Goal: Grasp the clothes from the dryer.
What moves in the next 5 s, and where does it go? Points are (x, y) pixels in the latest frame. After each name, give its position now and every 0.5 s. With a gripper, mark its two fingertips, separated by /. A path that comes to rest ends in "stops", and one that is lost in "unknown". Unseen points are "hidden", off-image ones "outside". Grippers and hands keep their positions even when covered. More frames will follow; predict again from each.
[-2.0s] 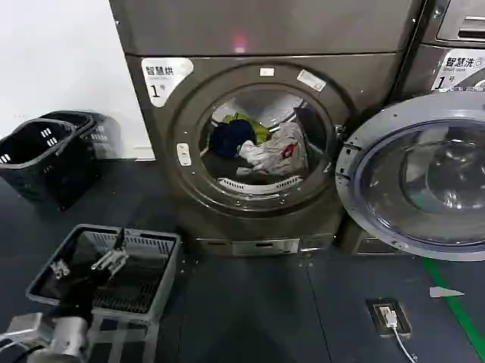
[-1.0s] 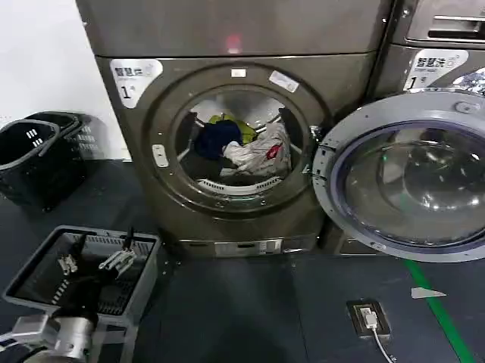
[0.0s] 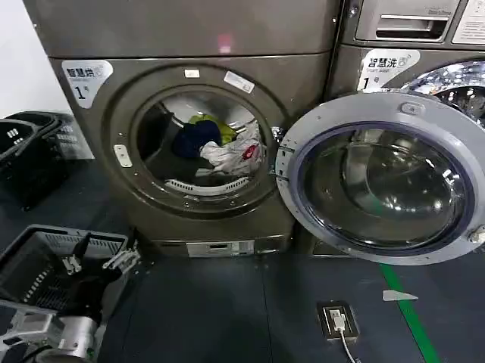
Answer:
white garment with red print: (233, 150) (220, 153) (220, 156) (218, 161) (215, 170) (216, 180) (214, 193) (211, 205) (211, 207) (210, 210) (210, 212)
left gripper: (89, 232)/(136, 228) (95, 231)/(141, 225) (103, 228)/(148, 224) (108, 226)/(153, 223) (110, 225)/(154, 222) (107, 226)/(152, 222) (107, 226)/(151, 223) (108, 223)/(152, 220) (119, 207)/(158, 206) (129, 192)/(165, 191) (142, 179)/(174, 180)

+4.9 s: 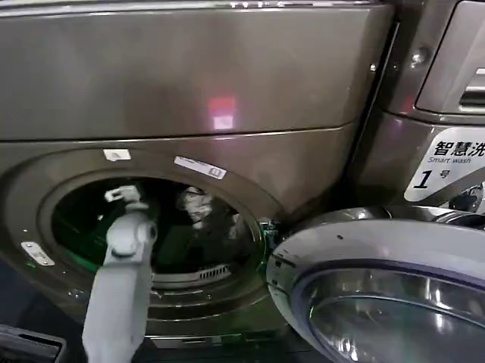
white garment with red print: (210, 212) (211, 212) (213, 214) (216, 218) (217, 221) (219, 221) (218, 224) (215, 220) (207, 215) (201, 216) (201, 220)
left gripper: (137, 179)/(170, 179) (161, 179)/(190, 181) (180, 184)/(206, 188) (192, 194)/(215, 199) (197, 198)/(216, 203) (205, 199)/(214, 202) (206, 199)/(211, 201) (197, 192)/(202, 193) (187, 187)/(191, 188) (181, 189)/(185, 190) (169, 190)/(194, 194)

